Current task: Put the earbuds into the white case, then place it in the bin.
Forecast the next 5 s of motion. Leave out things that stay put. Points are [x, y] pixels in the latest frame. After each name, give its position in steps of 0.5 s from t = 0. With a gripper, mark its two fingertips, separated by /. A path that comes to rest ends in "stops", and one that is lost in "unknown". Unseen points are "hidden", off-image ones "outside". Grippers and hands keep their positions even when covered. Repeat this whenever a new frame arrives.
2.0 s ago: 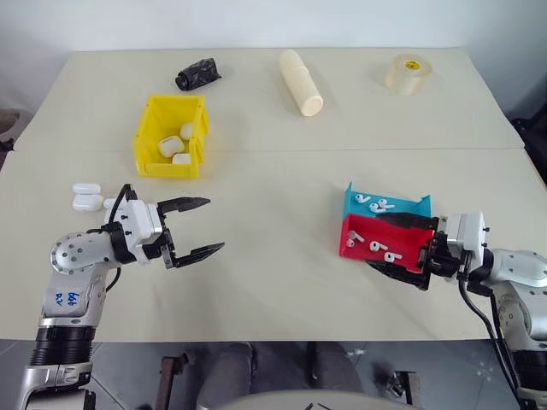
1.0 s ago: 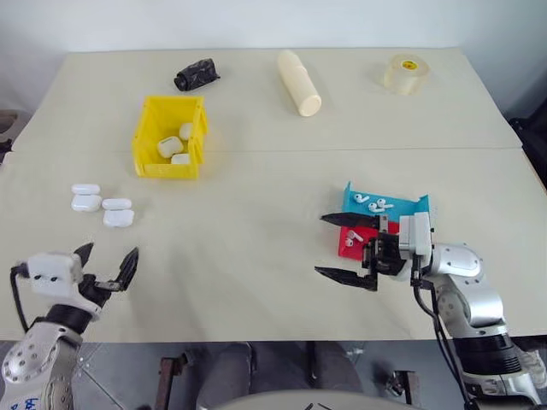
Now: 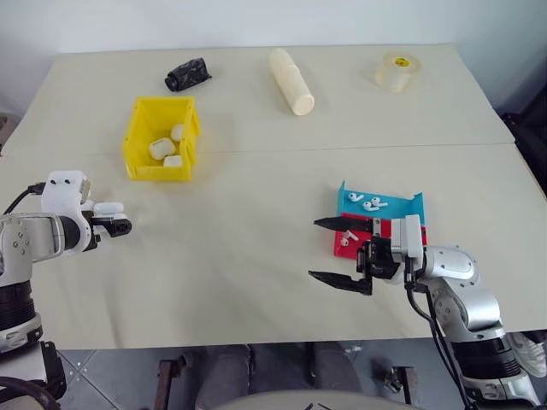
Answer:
white earbud case: [110, 216] [110, 216] [121, 211] [174, 184] [272, 239] [297, 255] [301, 257] stops
white earbud: hidden hidden hidden hidden [394, 258] [394, 258] [394, 258] [394, 258] [393, 258] [391, 258] [379, 251]
white earbud: [379, 202] [379, 202] [379, 203] [383, 203] [390, 206] [385, 203] stops
white earbud: [370, 207] [370, 207] [371, 207] [374, 208] [381, 210] [376, 208] stops
left gripper: [92, 220]/[130, 224] [98, 219]/[134, 223] [108, 216]/[139, 221] [167, 184]/[195, 204] [264, 225]/[284, 266] [292, 233]/[304, 278] [297, 237]/[309, 282] stops
right gripper: [314, 222]/[309, 272] [315, 221]/[307, 270] [318, 218]/[309, 268] [332, 217]/[321, 265] [409, 228]/[388, 272] [443, 251]/[421, 291] [405, 240]/[397, 281] [395, 245]/[391, 277] [393, 251]/[389, 267] [389, 253]/[386, 265] [377, 246]/[373, 257]

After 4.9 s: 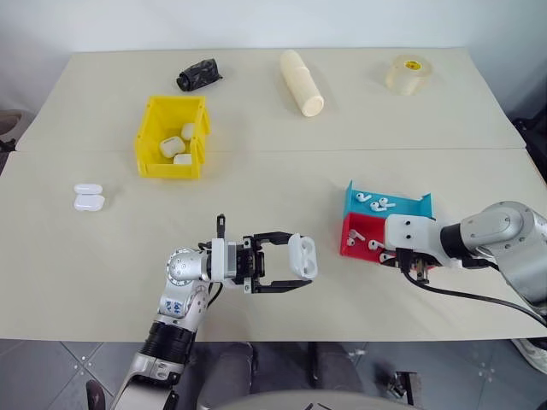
white earbud case: [303, 257] [294, 242] [288, 231] [291, 231] [293, 231] [298, 230] [297, 230] [291, 229] [278, 237] [283, 234] [291, 231]
white earbud: [387, 257] [349, 226] [313, 205] [309, 209] [306, 213] [307, 214] [304, 218] [296, 218] [283, 226] [288, 222] [296, 220]
left gripper: [299, 237]/[313, 281] [290, 224]/[305, 268] [284, 213]/[299, 258] [286, 214]/[301, 259] [288, 215]/[302, 259] [294, 214]/[307, 259] [293, 213]/[306, 258] [286, 212]/[301, 256] [272, 222]/[290, 264] [276, 219]/[296, 260] [285, 217]/[305, 257]
right gripper: [385, 253]/[381, 263] [346, 219]/[340, 232] [309, 195]/[303, 210] [306, 199]/[300, 214] [302, 204]/[297, 218] [303, 205]/[298, 220] [308, 199]/[299, 231] [340, 205]/[327, 248] [402, 217]/[388, 261] [417, 203]/[403, 241] [398, 183]/[389, 214]

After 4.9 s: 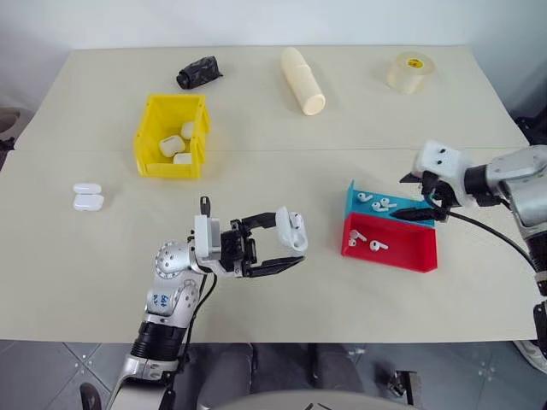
white earbud case: [291, 231] [291, 230] [291, 228] [291, 226] [289, 220] [288, 211] [289, 201] [289, 201] [287, 201] [286, 198] [274, 227]
white earbud: [296, 220] [295, 218] [295, 216] [295, 215] [292, 209] [291, 200] [292, 189] [292, 188] [290, 189] [289, 187] [279, 218]
white earbud: [385, 203] [385, 204] [385, 204] [385, 204] [358, 189] [330, 175] [304, 188] [298, 195] [297, 200] [295, 204] [281, 233]
white earbud: [377, 207] [379, 199] [381, 190] [350, 180] [341, 180] hidden [333, 179] stops
left gripper: [285, 217]/[305, 257] [284, 216]/[305, 255] [284, 214]/[305, 254] [284, 214]/[305, 253] [281, 207]/[303, 246] [280, 199]/[303, 237] [282, 192]/[305, 227] [282, 193]/[305, 226] [280, 193]/[302, 225] [277, 190]/[300, 224] [270, 215]/[278, 248]
right gripper: [399, 181]/[390, 214] [393, 188]/[386, 212] [386, 196]/[383, 210] [382, 200]/[381, 209] [356, 184]/[353, 195] [329, 169]/[324, 180] [303, 183]/[298, 193] [298, 190]/[292, 200] [298, 194]/[293, 209] [301, 201]/[294, 225] [309, 222]/[307, 234]

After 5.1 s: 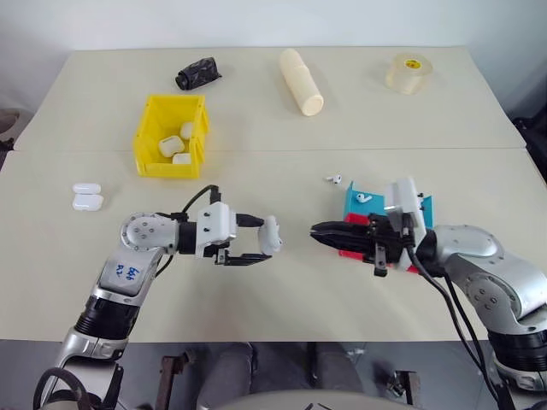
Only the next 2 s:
white earbud case: [270, 236] [291, 245] [264, 232] [166, 191] [149, 140]
left gripper: [268, 223]/[272, 255] [287, 231]/[290, 266] [258, 219]/[267, 251] [157, 192]/[184, 198] [140, 146]/[168, 144]
right gripper: [311, 227]/[310, 234] [272, 242]/[272, 245] [322, 230]/[320, 239] [347, 190]/[329, 228] [343, 189]/[322, 231]

